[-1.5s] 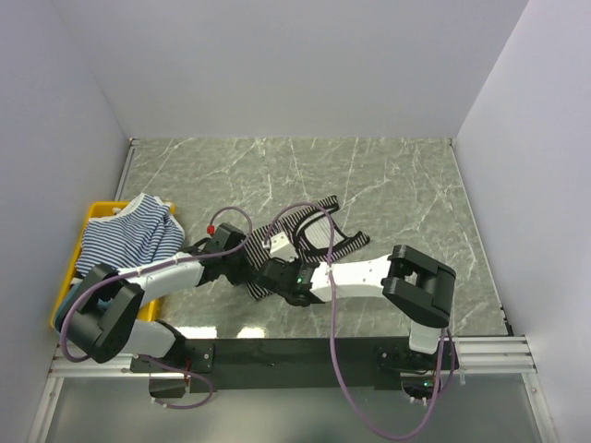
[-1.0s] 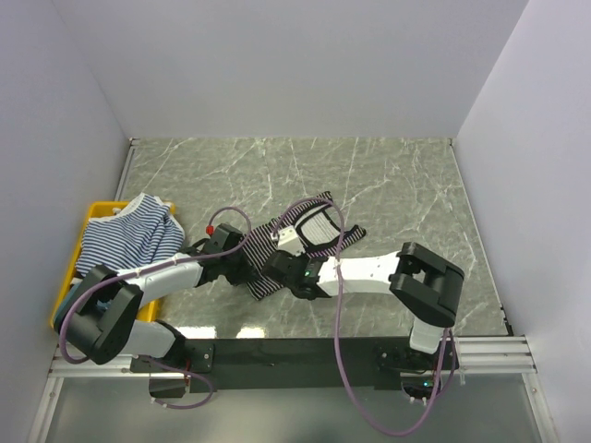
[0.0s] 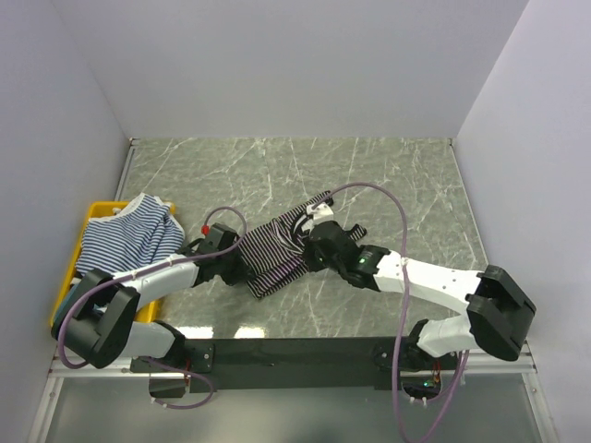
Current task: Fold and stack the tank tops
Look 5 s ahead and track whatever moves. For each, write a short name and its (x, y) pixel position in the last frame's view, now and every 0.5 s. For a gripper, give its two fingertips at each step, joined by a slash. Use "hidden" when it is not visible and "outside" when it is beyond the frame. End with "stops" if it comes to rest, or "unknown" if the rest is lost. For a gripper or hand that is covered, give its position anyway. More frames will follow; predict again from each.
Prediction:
black and white striped tank top: (292, 246) (292, 246) (292, 246) (292, 246) (293, 246) (293, 246) (295, 247) (303, 251) stops
robot's left gripper: (253, 275)/(253, 275) (252, 275)/(252, 275) (251, 275)/(251, 275) (250, 276)/(251, 275) (251, 272)/(252, 271) (261, 277)/(263, 276) (265, 282)/(265, 282) (265, 281)/(265, 281) (265, 282)/(265, 282) (265, 276)/(268, 274) (279, 267)/(284, 265)
robot's right gripper: (304, 255)/(304, 255) (305, 251)/(305, 251) (308, 258)/(312, 257) (281, 227)/(291, 224) (265, 229)/(274, 224) (271, 228)/(277, 225) (279, 223)/(279, 223) (292, 225)/(292, 225) (294, 214)/(299, 215) (323, 226)/(325, 227) (310, 260)/(316, 261)

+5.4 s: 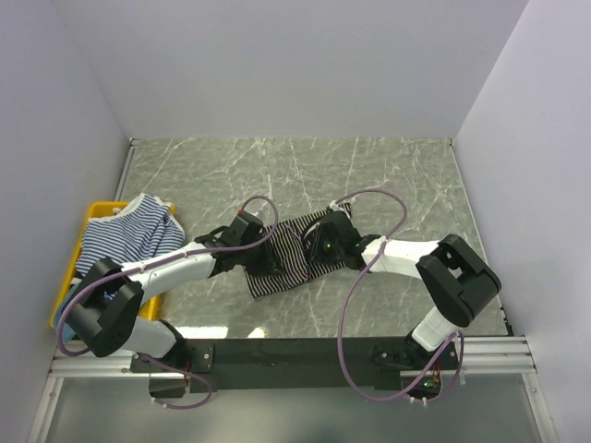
robot's left gripper: (278, 273)/(284, 271) (276, 278)/(281, 276) (276, 278)/(281, 276) (275, 280)/(280, 278) (272, 285)/(278, 283) (272, 284)/(277, 282) (272, 284)/(278, 281) (263, 243)/(270, 239) (247, 244)/(254, 239) (232, 241)/(240, 234) (233, 245)/(243, 235)
robot's right gripper: (305, 257)/(311, 258) (310, 254)/(314, 255) (305, 262)/(310, 263) (303, 262)/(310, 263) (303, 264)/(303, 264) (303, 241)/(303, 241) (308, 246)/(318, 248) (304, 247)/(307, 247) (310, 272)/(313, 272) (299, 258)/(308, 258) (249, 286)/(260, 280)

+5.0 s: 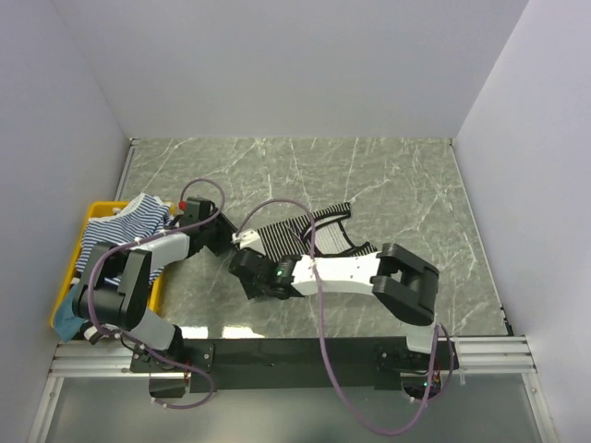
black and white striped tank top: (297, 251) (294, 254) (290, 257) (275, 267) (284, 268) (300, 267) (314, 266) (326, 267) stops
robot's left gripper: (233, 245)/(243, 235) (236, 240)/(243, 233) (236, 237)/(236, 237) (213, 235)/(213, 235) (252, 211)/(252, 211) (304, 221)/(304, 221) (334, 224)/(334, 224) (350, 218)/(363, 214) (305, 206)/(306, 206) (315, 246)/(319, 244) (302, 252)/(310, 246)
robot's right gripper: (249, 286)/(260, 280) (250, 292)/(260, 286) (246, 287)/(246, 287) (220, 290)/(220, 290) (245, 275)/(245, 275) (294, 282)/(294, 282) (334, 284)/(334, 284) (352, 293)/(362, 300) (324, 279)/(339, 284) (341, 280)/(353, 288) (350, 258)/(362, 266)

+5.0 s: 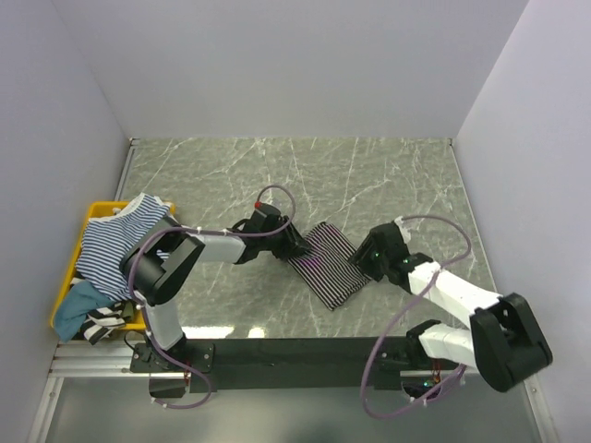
black and white striped tank top: (330, 265) (329, 266) (329, 267) (328, 265) (353, 230) (400, 179) (417, 168) (422, 166) stops
robot's left gripper: (302, 252)/(310, 247) (301, 260)/(311, 253) (277, 236)/(288, 228) (254, 226)/(265, 218) (246, 225)/(257, 217) (245, 219)/(257, 212) (251, 218)/(263, 212) (254, 218)/(266, 212) (239, 214)/(251, 206) (170, 222)/(182, 207) (156, 224)/(169, 209)
robot's right gripper: (350, 259)/(361, 268) (338, 211)/(351, 216) (322, 269)/(339, 267) (323, 278)/(342, 276) (345, 235)/(363, 241) (394, 182)/(410, 190) (414, 171)/(432, 181) (420, 162)/(438, 173) (418, 126)/(440, 141) (322, 206)/(348, 211) (309, 222)/(334, 225)

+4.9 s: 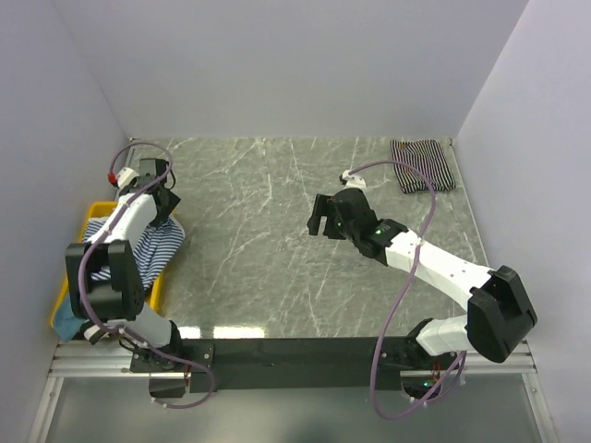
blue and white striped tank top: (131, 246) (132, 246) (132, 212) (240, 184) (279, 194) (282, 200) (280, 196) (284, 203) (276, 210) (290, 219) (297, 221)
robot's left gripper: (156, 224)/(169, 208) (159, 216)/(159, 216) (140, 152)/(140, 152) (248, 120)/(248, 120) (265, 162)/(265, 162) (270, 154)/(270, 154) (275, 144)/(275, 144) (241, 137)/(241, 137) (208, 111)/(208, 111) (244, 170)/(255, 159) (238, 215)/(244, 213)
robot's right gripper: (309, 223)/(335, 225) (308, 224)/(333, 226) (310, 221)/(335, 222) (327, 194)/(354, 197) (327, 203)/(353, 207) (301, 212)/(323, 211) (289, 191)/(294, 190) (339, 173)/(339, 173) (329, 144)/(329, 144) (347, 164)/(360, 168) (338, 204)/(353, 208)

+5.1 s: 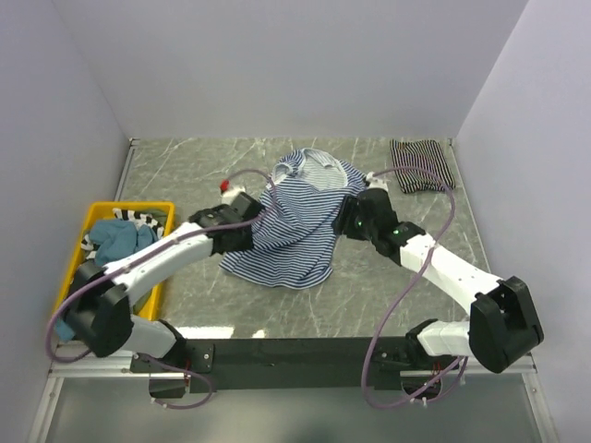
blue and white striped tank top: (297, 221) (297, 221) (297, 221) (297, 221) (299, 220) (303, 216) (310, 209) (308, 208) (307, 204) stops
robot's left gripper: (234, 244)/(245, 243) (230, 259)/(244, 260) (233, 264)/(244, 265) (228, 268)/(240, 269) (238, 268)/(238, 268) (261, 223)/(261, 223) (272, 196)/(272, 196) (288, 154)/(288, 154) (297, 147)/(297, 147) (299, 144)/(299, 144) (298, 142)/(298, 142)
robot's right gripper: (333, 223)/(349, 227) (329, 237)/(345, 240) (330, 241)/(345, 243) (331, 242)/(346, 245) (331, 242)/(346, 245) (334, 247)/(349, 250) (327, 272)/(340, 275) (318, 277)/(331, 280) (282, 272)/(302, 274) (270, 263)/(292, 268) (262, 265)/(283, 268)

